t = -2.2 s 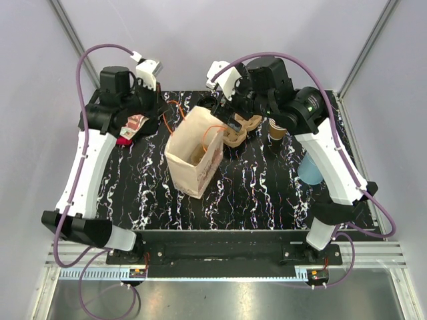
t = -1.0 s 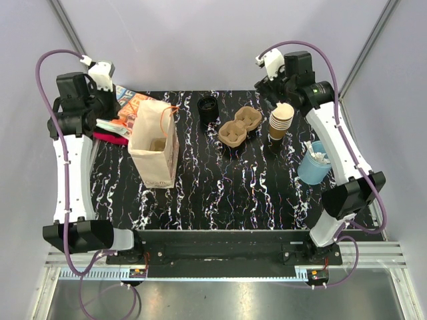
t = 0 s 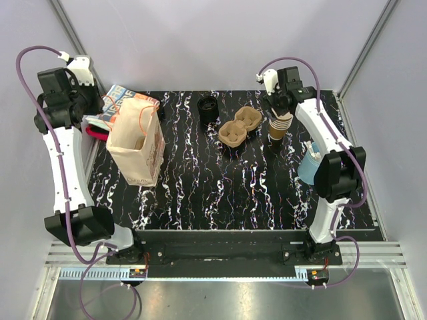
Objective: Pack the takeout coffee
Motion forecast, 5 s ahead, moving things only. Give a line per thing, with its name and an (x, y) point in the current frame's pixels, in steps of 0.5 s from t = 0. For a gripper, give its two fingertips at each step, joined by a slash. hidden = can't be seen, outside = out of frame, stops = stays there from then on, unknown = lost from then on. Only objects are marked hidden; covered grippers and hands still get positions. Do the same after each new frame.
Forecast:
brown paper coffee cup: (282, 117) (282, 117) (282, 117) (282, 117) (282, 116) (280, 113) (273, 104) (260, 111) (239, 141) (224, 160) (220, 161)
robot's left gripper: (100, 102)/(103, 102) (94, 100)/(116, 101) (94, 93)/(119, 95) (98, 93)/(123, 96) (102, 96)/(127, 99) (103, 98)/(128, 100) stops
robot's right gripper: (271, 116)/(285, 105) (271, 119)/(278, 114) (273, 117)/(276, 115) (273, 116)/(274, 116) (273, 116)/(273, 116) (277, 113)/(277, 113) (281, 98)/(281, 98) (244, 109)/(244, 109) (221, 148)/(221, 148) (214, 156)/(214, 156) (214, 162)/(214, 162)

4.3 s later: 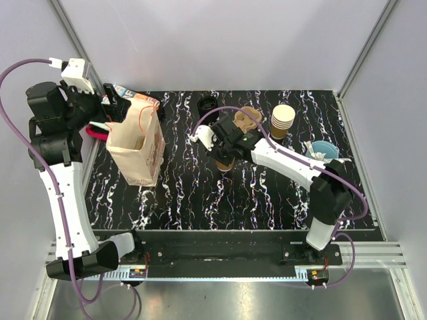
robot's left gripper: (103, 98)/(129, 101) (103, 98)/(130, 101) (103, 99)/(130, 102) (104, 101)/(130, 105) (104, 107)/(130, 111) stops
robot's right gripper: (219, 160)/(219, 160) (214, 159)/(214, 159) (212, 168)/(215, 161) (204, 103)/(219, 91) (214, 98)/(226, 94) (211, 103)/(222, 100) (212, 107)/(222, 106) (210, 102)/(220, 102) (211, 106)/(219, 106) (212, 106)/(218, 105) (214, 105)/(216, 105)

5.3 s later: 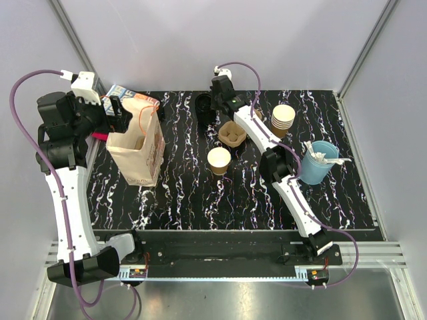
black cup lid: (205, 102) (210, 98) (214, 94) (219, 101) (222, 117) (226, 126) (228, 129) (228, 129) (228, 129) hidden hidden
robot's left gripper: (105, 110)/(131, 113) (109, 110)/(135, 114) (138, 90)/(162, 106) (182, 89)/(192, 119) (195, 97)/(196, 128) (214, 107)/(212, 138) (219, 113)/(216, 142) (222, 120)/(219, 141) (223, 127)/(221, 136) (220, 121)/(220, 129) (204, 117)/(207, 123)
robot's right gripper: (214, 103)/(215, 103) (217, 100)/(217, 100) (224, 87)/(225, 87) (226, 102)/(226, 102) (226, 113)/(227, 112) (230, 122)/(230, 121) (227, 120)/(228, 119) (227, 119)/(227, 118) (227, 119)/(227, 118) (230, 118)/(237, 106) (255, 104)/(269, 85)

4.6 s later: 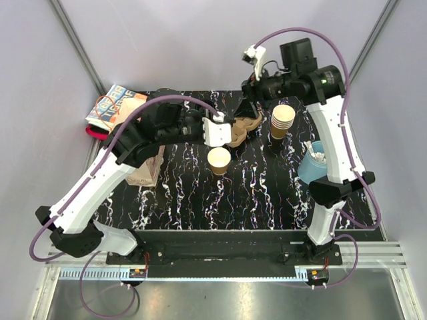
robot's left gripper: (218, 121)/(219, 128) (201, 115)/(204, 121) (209, 127)/(211, 128) (212, 131)/(214, 131) (212, 130)/(212, 129) (211, 128)/(212, 127) (211, 127)/(212, 126) (209, 127)/(210, 126) (207, 125)/(207, 124) (205, 124)/(205, 123) (197, 117)/(196, 110)
robot's right gripper: (234, 114)/(242, 102) (255, 109)/(268, 88) (230, 153)/(230, 131) (218, 155)/(218, 136) (208, 160)/(208, 146) (206, 150)/(207, 142) (205, 147)/(206, 141) (206, 148)/(207, 140) (203, 146)/(204, 140) (201, 140)/(201, 140) (206, 146)/(206, 146)

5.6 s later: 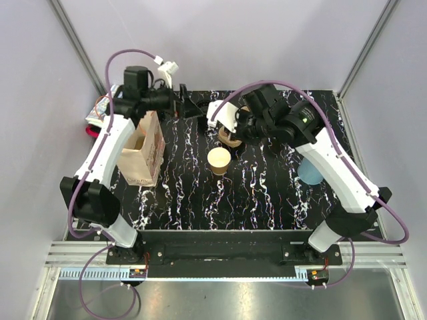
robot's left gripper: (189, 107)/(202, 112) (159, 81)/(182, 89) (129, 77)/(157, 83) stops
robot's right gripper: (238, 135)/(238, 135) (230, 156)/(230, 156) (211, 146)/(211, 146) (218, 155)/(218, 155) (219, 156)/(219, 156) (217, 160)/(217, 160) (220, 162)/(220, 162) (221, 161)/(221, 161) (220, 161)/(220, 161) (220, 162)/(220, 162) (218, 162)/(218, 157)

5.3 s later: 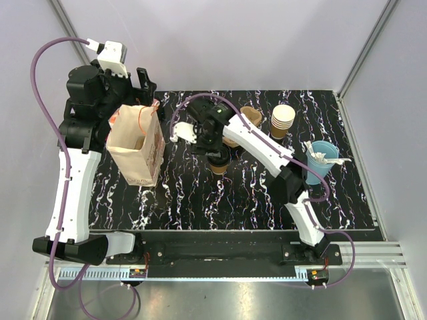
black cup lid: (219, 156) (219, 156) (219, 156) (219, 156) (219, 156) (219, 156) (219, 156) (219, 156) (221, 157) (224, 160) (226, 161)
robot's left gripper: (127, 79)/(155, 84) (174, 87)/(196, 101) (211, 137)/(224, 148) (206, 143)/(219, 148) (204, 149)/(216, 150) (206, 154)/(216, 154) (208, 155)/(215, 154) (209, 156)/(215, 155) (212, 158)/(218, 157) (215, 160)/(220, 159) (217, 161)/(222, 160)
robot's right gripper: (213, 157)/(213, 142) (245, 139)/(255, 119) (256, 146)/(270, 130) (246, 157)/(258, 144) (243, 157)/(254, 146) (243, 158)/(253, 148) (243, 159)/(253, 149) (241, 158)/(249, 150) (236, 153)/(240, 151) (234, 154)/(236, 154) (233, 154)/(235, 154)

